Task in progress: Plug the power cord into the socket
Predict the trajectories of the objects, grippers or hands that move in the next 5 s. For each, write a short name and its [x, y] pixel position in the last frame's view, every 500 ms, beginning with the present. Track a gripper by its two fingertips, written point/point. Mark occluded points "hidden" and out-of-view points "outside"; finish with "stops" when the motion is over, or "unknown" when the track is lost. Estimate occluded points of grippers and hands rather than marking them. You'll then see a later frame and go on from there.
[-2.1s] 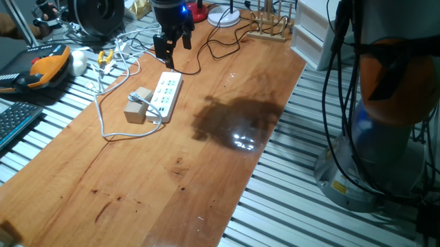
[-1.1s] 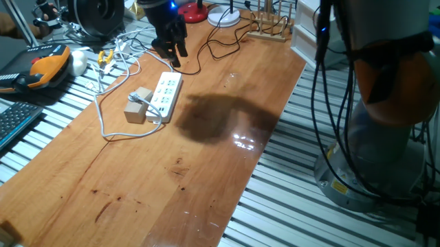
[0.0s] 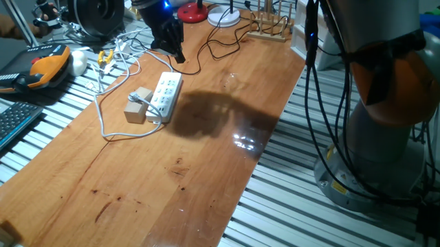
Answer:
gripper: [181, 61]/[181, 61] [180, 61]/[180, 61] [180, 61]/[180, 61] [178, 63]/[180, 61] [156, 79]/[163, 74] [154, 76]/[155, 75] [155, 75]/[155, 75] [142, 84]/[147, 79] [127, 90]/[137, 81] [126, 92]/[137, 84] [126, 94]/[137, 86]

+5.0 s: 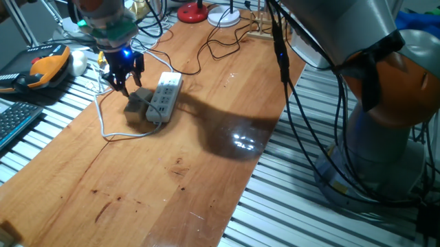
grey power cord plug: [135, 97] [135, 97] [135, 97] [135, 97] [134, 97] [134, 92] [138, 84] [146, 83] [156, 87] [160, 91] [162, 93]
gripper: [125, 94]/[137, 85] [129, 97]/[136, 92] [129, 98]/[136, 93] [129, 98]/[135, 93] [130, 98]/[135, 94] [129, 91]/[134, 87] [135, 85]/[138, 80] [143, 82]/[146, 77] [153, 86]/[155, 82] [158, 89]/[160, 85] [161, 93]/[163, 88]

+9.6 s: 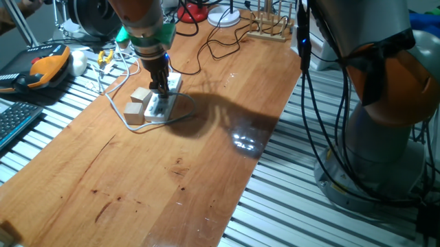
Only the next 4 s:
gripper: [163, 96]/[164, 92] [162, 97]/[164, 92] [162, 98]/[163, 93] [162, 99]/[164, 94] [162, 99]/[164, 94] [161, 99]/[163, 93] [157, 95]/[162, 85] [155, 84]/[157, 80] [162, 68]/[162, 68]

